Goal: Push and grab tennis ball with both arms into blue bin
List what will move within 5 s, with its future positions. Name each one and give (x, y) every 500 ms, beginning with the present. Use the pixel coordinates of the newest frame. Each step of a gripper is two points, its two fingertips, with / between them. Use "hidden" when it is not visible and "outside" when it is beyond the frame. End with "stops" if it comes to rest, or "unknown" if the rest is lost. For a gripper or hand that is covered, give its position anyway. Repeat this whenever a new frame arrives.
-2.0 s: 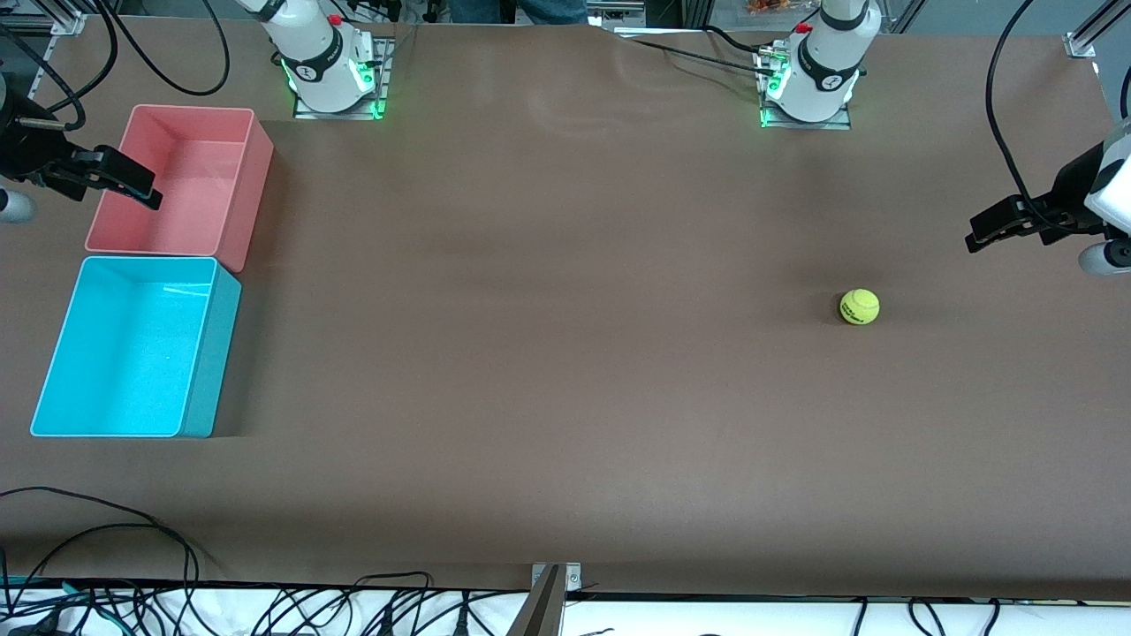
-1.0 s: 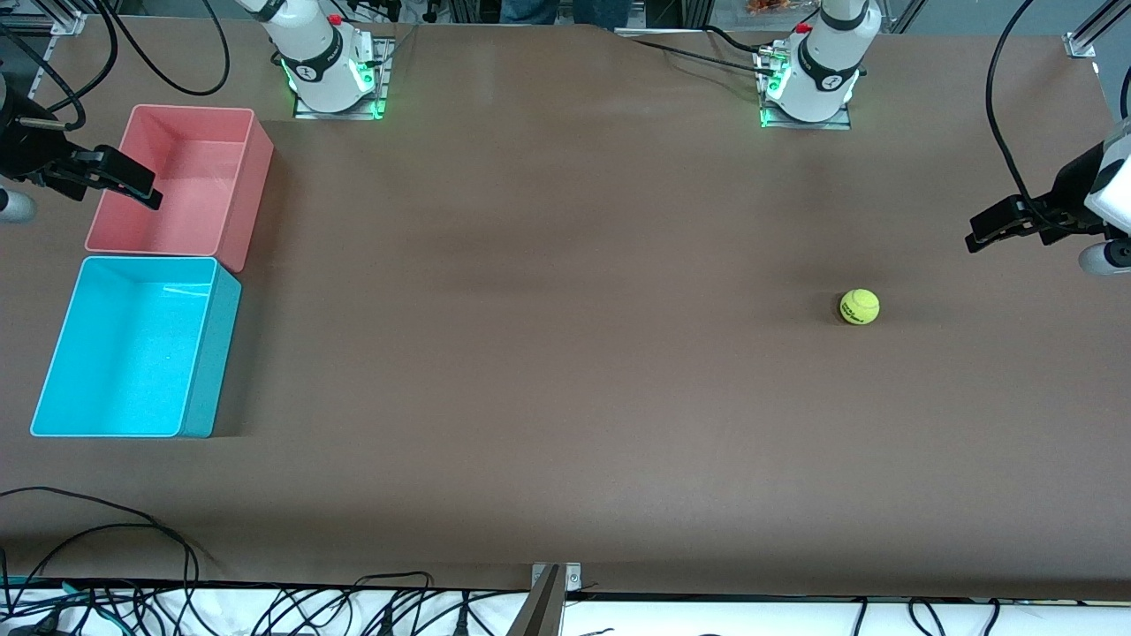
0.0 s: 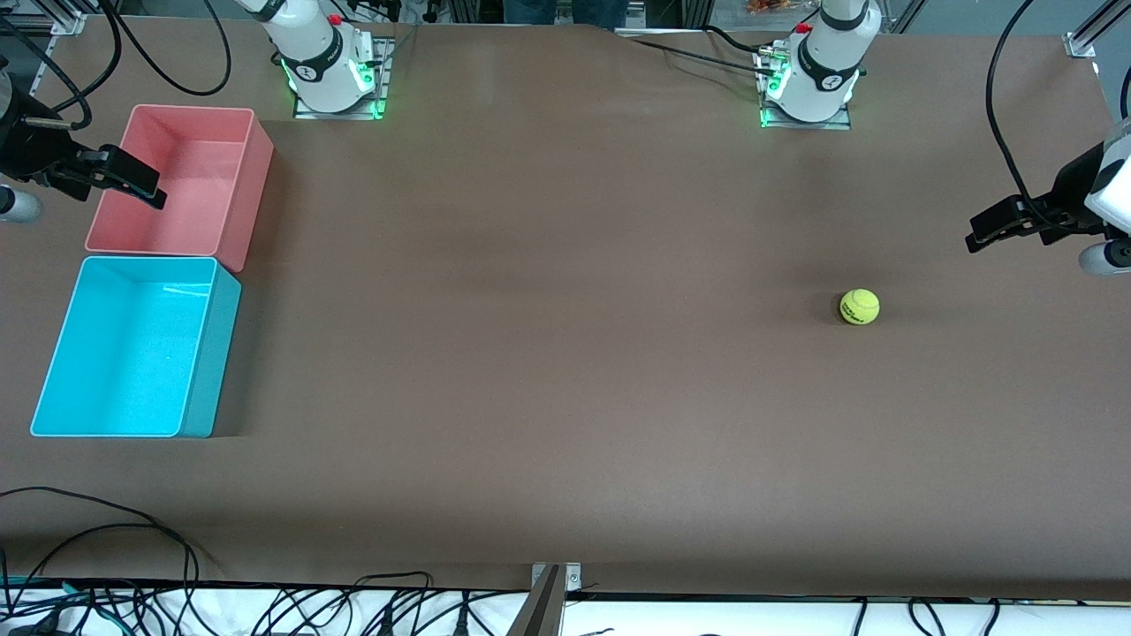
robot's left gripper: (972, 245)/(1040, 238) (972, 245)/(1040, 238) (972, 245)/(1040, 238) (972, 245)/(1040, 238) (972, 245)/(1040, 238) (974, 247)/(1043, 240) (976, 246)/(1045, 239) (975, 247)/(1043, 240) (978, 249)/(1046, 241) (983, 255)/(1027, 249) (998, 256)/(999, 256)

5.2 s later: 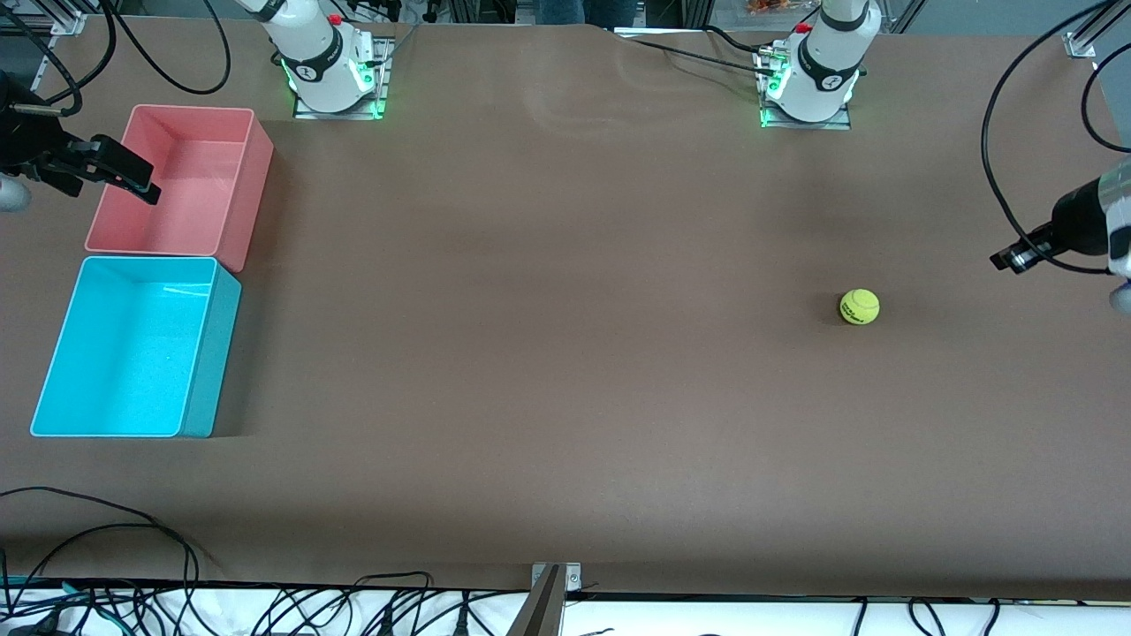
yellow tennis ball: (859, 307) (859, 307) (859, 307) (859, 307) (859, 307) (819, 308) (689, 310) (524, 314) (374, 322) (297, 329) (272, 336)
robot's left gripper: (996, 261)/(997, 261) (967, 297)/(967, 296) (919, 317)/(919, 317) (894, 316)/(894, 315) (936, 304)/(936, 304) (900, 307)/(900, 306) (845, 304)/(845, 304) (915, 317)/(915, 316) (963, 326)/(964, 326) (997, 319)/(1002, 317) (1000, 314)/(1033, 310)
robot's right gripper: (81, 190)/(153, 197) (82, 190)/(153, 197) (82, 190)/(153, 197) (82, 189)/(154, 195) (83, 188)/(154, 194) (83, 188)/(154, 194) (83, 188)/(154, 194) (83, 187)/(155, 194) (83, 187)/(155, 194) (86, 186)/(156, 192) (106, 196)/(175, 202)

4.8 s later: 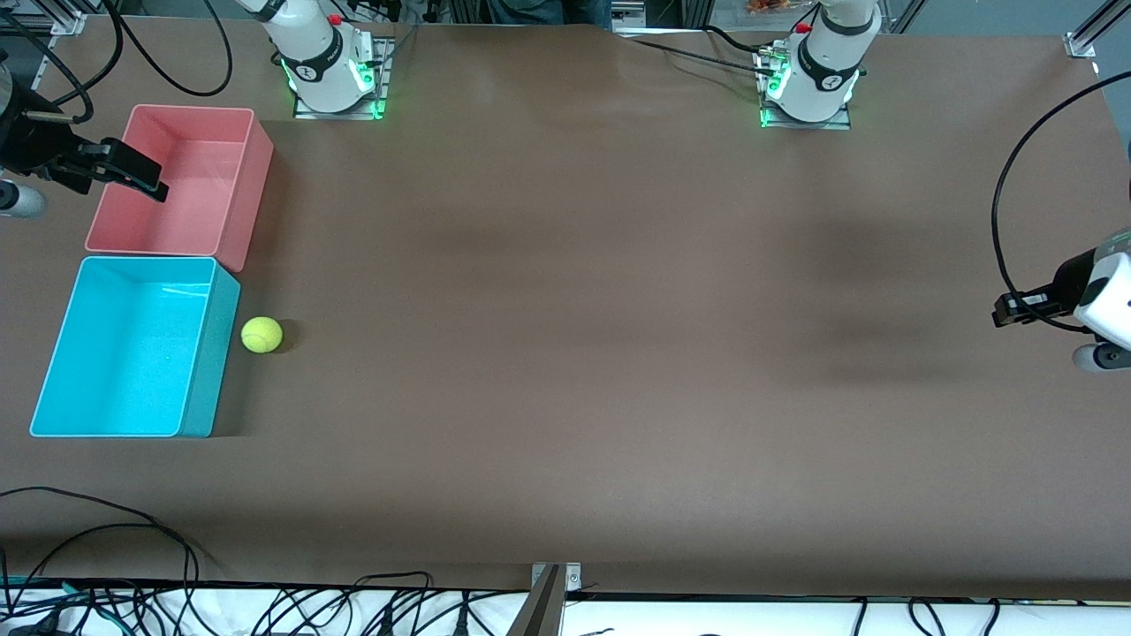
yellow tennis ball: (262, 334) (288, 339) (292, 339) (292, 339) (293, 338) (295, 337) (295, 335) (277, 329) (225, 311) (168, 299) (178, 299)
robot's left gripper: (998, 319)/(1020, 316) (1006, 307)/(1065, 301) (1007, 305)/(1075, 299) (1049, 290)/(1120, 281) (1005, 276)/(1077, 268) (971, 250)/(1039, 244) stops
robot's right gripper: (91, 188)/(161, 195) (147, 226)/(212, 231) (205, 292)/(263, 295) (245, 327)/(299, 326) (261, 336)/(312, 333) (273, 339)/(321, 335) (278, 340)/(313, 336) (256, 337)/(293, 334) (203, 315)/(241, 311) (151, 303)/(186, 295) (163, 296)/(195, 289)

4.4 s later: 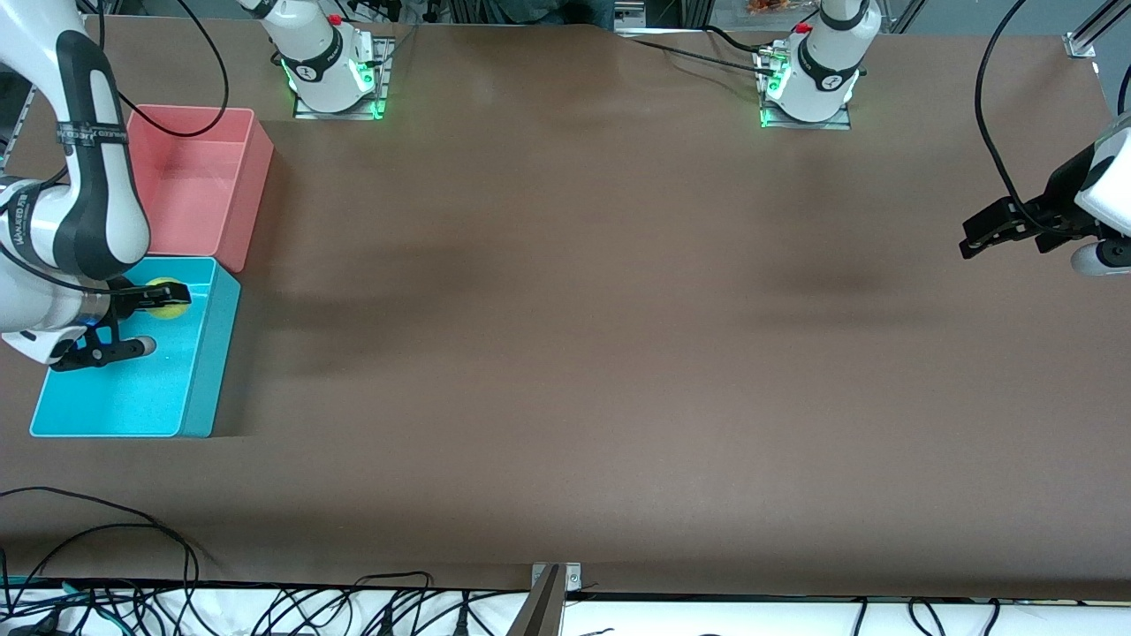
yellow tennis ball: (166, 299) (176, 299) (187, 299) stops
robot's right gripper: (150, 305)/(186, 298) (161, 295)/(193, 288) (174, 301)/(202, 294) (161, 307)/(203, 296) (108, 295)/(156, 282) (78, 279)/(139, 269) (42, 245)/(114, 237) (89, 199)/(157, 195) (79, 189)/(149, 187) (90, 191)/(159, 190) (92, 192)/(161, 195)

